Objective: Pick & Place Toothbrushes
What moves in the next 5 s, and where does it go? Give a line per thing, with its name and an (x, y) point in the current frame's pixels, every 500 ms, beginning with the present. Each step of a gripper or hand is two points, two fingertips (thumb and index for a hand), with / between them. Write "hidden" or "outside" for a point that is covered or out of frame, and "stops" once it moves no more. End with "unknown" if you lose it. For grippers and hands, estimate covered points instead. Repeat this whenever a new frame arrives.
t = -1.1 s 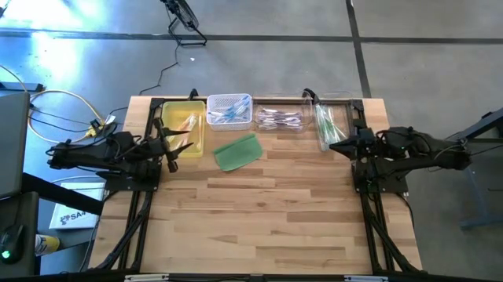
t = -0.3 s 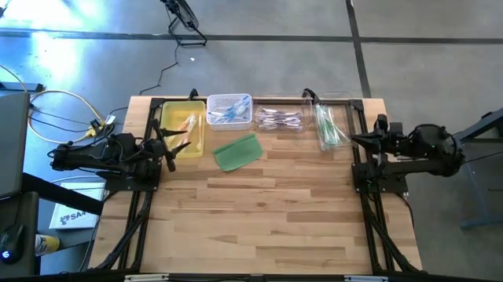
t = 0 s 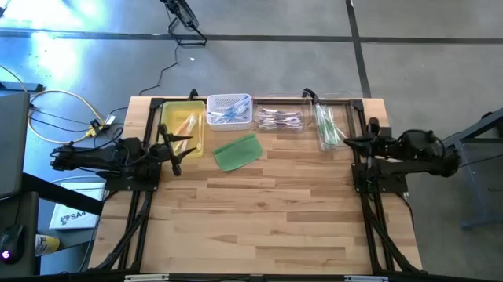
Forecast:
robot's left gripper: (194, 137)/(197, 147) (196, 139)/(199, 149) (198, 141)/(201, 151) (198, 143)/(201, 152) (199, 144)/(201, 154) (199, 146)/(201, 156) (200, 148)/(202, 157) (201, 155)/(201, 165) (201, 167)/(201, 170) (203, 170)/(203, 171) (203, 171)/(203, 171)
robot's right gripper: (344, 141)/(344, 141) (332, 144)/(332, 144) (327, 147)/(327, 147) (326, 149)/(326, 149) (317, 156)/(317, 156) (316, 164)/(316, 164) (316, 169)/(316, 169) stops

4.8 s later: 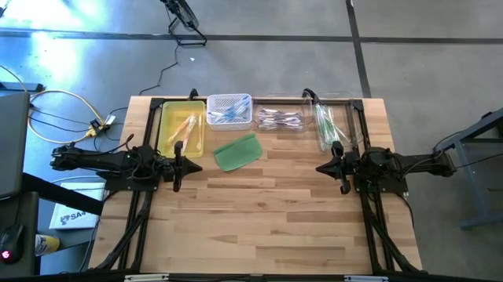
human hand: outside outside outside (25, 258)/(10, 246) (29, 245)/(16, 233) (28, 243)/(18, 232) outside outside outside outside (24, 244)/(18, 236)

